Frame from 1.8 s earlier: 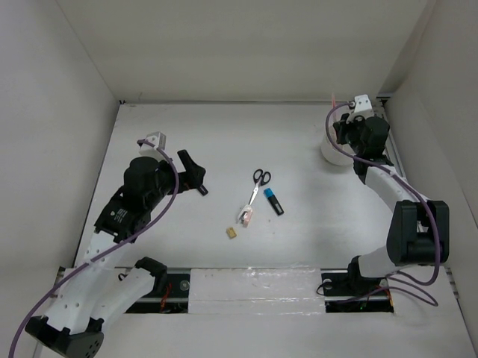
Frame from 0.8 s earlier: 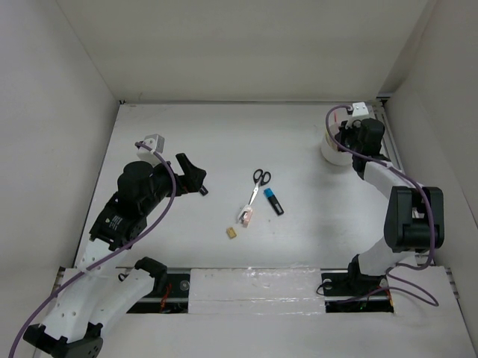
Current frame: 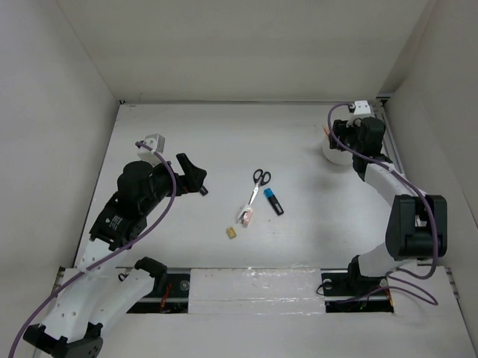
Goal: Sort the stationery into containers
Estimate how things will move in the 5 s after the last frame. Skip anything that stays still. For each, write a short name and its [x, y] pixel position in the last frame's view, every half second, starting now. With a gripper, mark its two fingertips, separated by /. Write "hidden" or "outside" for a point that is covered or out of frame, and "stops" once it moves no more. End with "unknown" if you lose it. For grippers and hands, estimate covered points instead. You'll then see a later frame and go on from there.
pink-capped black highlighter: [197, 184] [197, 184] [197, 184] [197, 184] [197, 184] [197, 184] [197, 184] [199, 182] [211, 164] [244, 173] [267, 177]
robot's left gripper: [178, 174]/[205, 171] [173, 174]/[201, 169] [171, 175]/[198, 168] [169, 176]/[196, 168] [178, 190]/[201, 174] [191, 195]/[210, 178] [195, 193]/[203, 185] [199, 187]/[201, 185] [209, 168]/[213, 166] [259, 183]/[263, 185] [265, 180]/[269, 182]
robot's right gripper: [329, 134]/[343, 133] [292, 141]/[318, 138] [273, 190]/[297, 187] [268, 202]/[292, 198] [266, 193]/[291, 189] [265, 198]/[289, 191] [267, 199]/[290, 192] [266, 198]/[288, 190] [282, 179]/[303, 175] [272, 158]/[290, 155] [266, 160]/[280, 159]

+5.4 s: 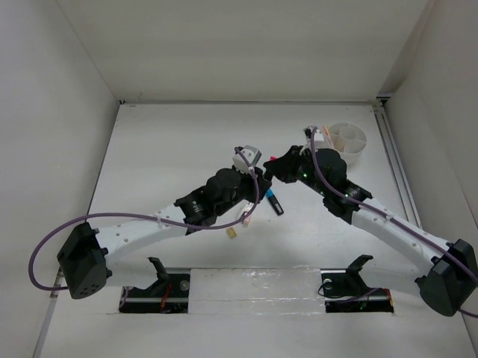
pink-capped black highlighter: [269, 171] [299, 142] [323, 122] [339, 112] [341, 118] [341, 121] [340, 125] [338, 130] stops
robot's left gripper: [266, 180]/[270, 181] [253, 173]/[278, 185] [229, 183]/[255, 188] [223, 190]/[249, 194] [224, 192]/[250, 196] [224, 192]/[250, 196] [224, 192]/[250, 196] [225, 193]/[251, 196] [246, 187]/[274, 184] [266, 203]/[292, 194] [263, 209]/[284, 201]
robot's right gripper: [266, 163]/[267, 163] [289, 139]/[293, 139] [327, 102]/[331, 103] [340, 102]/[344, 103] [344, 107]/[348, 108] [343, 112]/[347, 113] [340, 115]/[350, 118] [341, 100]/[363, 107] [338, 104]/[365, 113] [346, 126]/[373, 136] [331, 140]/[356, 147]

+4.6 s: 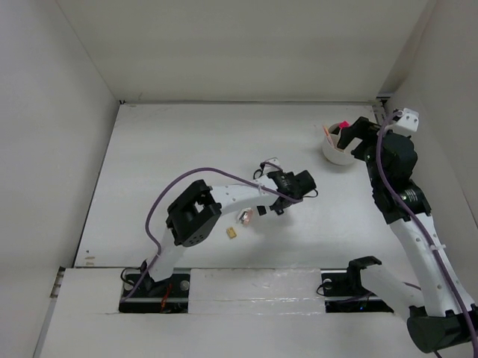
blue-capped black highlighter: [273, 201] [273, 202] [273, 203] [274, 207] [285, 184] [292, 176] [292, 176] [302, 147] [325, 128] [342, 115] [344, 117]
robot's left gripper: [264, 207]/[289, 199] [263, 208]/[282, 200] [268, 209]/[275, 206] [274, 210]/[278, 210] [281, 184]/[286, 186] [291, 184]/[295, 187] [290, 182]/[295, 185] [260, 178]/[287, 191] [201, 193]/[232, 194] [197, 195]/[228, 196] [200, 197]/[231, 199]
robot's right gripper: [345, 128]/[372, 137] [330, 140]/[356, 147] [333, 137]/[358, 143] [332, 138]/[356, 143] [316, 151]/[334, 150] [287, 168]/[300, 164] [286, 169]/[288, 168] [293, 139]/[296, 139] [326, 103]/[330, 103] [340, 101]/[344, 102] [341, 108]/[344, 108]

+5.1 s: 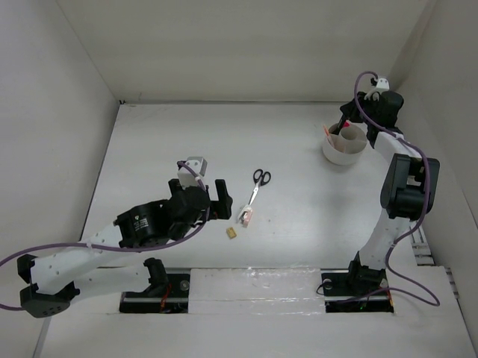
blue-capped black highlighter: [344, 119] [344, 120] [337, 127] [336, 130] [336, 129] hidden [336, 129] stops
robot's left gripper: [200, 197]/[231, 199] [199, 196]/[230, 199] [199, 196]/[229, 199] [199, 196]/[229, 199] [202, 198]/[233, 200] [213, 212]/[242, 210] [217, 234]/[242, 224] [218, 243]/[240, 232] [221, 239]/[234, 232] [226, 235]/[229, 234] [240, 228]/[244, 228]
robot's right gripper: [342, 107]/[345, 107] [342, 107]/[345, 107] [340, 112]/[344, 112] [337, 109]/[348, 109] [318, 89]/[344, 92] [301, 136]/[325, 136] [287, 150]/[312, 148] [279, 155]/[303, 152] [281, 155]/[305, 152] [283, 155]/[306, 152] [268, 173]/[284, 165]

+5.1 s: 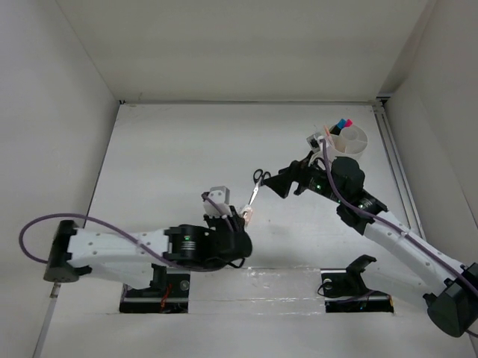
small tan eraser: hidden [230, 207] [234, 209] [238, 211] [238, 210] [238, 210] [237, 211] [236, 211] [243, 198] [295, 139] [351, 114]
robot's left gripper: [238, 219]/[242, 219] [226, 205]/[229, 206] [237, 211]/[240, 212] [237, 210]/[241, 212] [237, 210]/[241, 212] [237, 211]/[240, 213] [237, 211]/[240, 213] [226, 207]/[244, 214] [222, 203]/[251, 215] [213, 211]/[243, 217] [206, 211]/[236, 214]
robot's right gripper: [263, 180]/[277, 172] [244, 203]/[251, 191] [235, 200]/[243, 191] [233, 205]/[241, 199] [237, 210]/[240, 206] [235, 212]/[239, 207] [236, 211]/[238, 210] [236, 212]/[237, 211] [237, 197]/[239, 196] [300, 127]/[302, 126] [356, 107]/[358, 107]

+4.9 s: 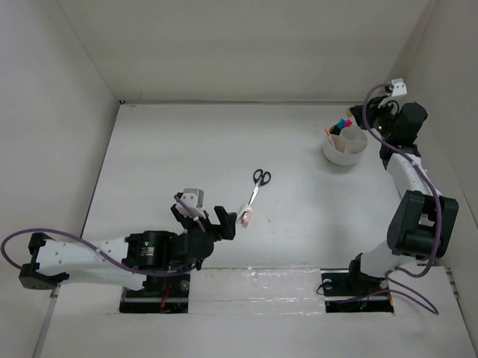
small tan eraser: [350, 113] [358, 122] [363, 122] [361, 129] hidden hidden hidden hidden hidden hidden hidden
robot's left gripper: [206, 211]/[235, 213] [209, 214]/[238, 218] [208, 213]/[237, 216] [208, 212]/[237, 216] [209, 213]/[237, 217] [214, 214]/[243, 220] [224, 201]/[252, 207] [230, 198]/[256, 205] [232, 207]/[256, 214] [232, 211]/[251, 216] [239, 208]/[245, 209]
robot's right gripper: [351, 108]/[353, 107] [362, 117]/[364, 117] [366, 118]/[367, 118] [363, 125]/[365, 125] [360, 127]/[367, 128] [347, 91]/[370, 95] [305, 136]/[328, 133] [293, 164]/[314, 156] [283, 172]/[303, 164] [281, 173]/[302, 165] [278, 171]/[298, 166]

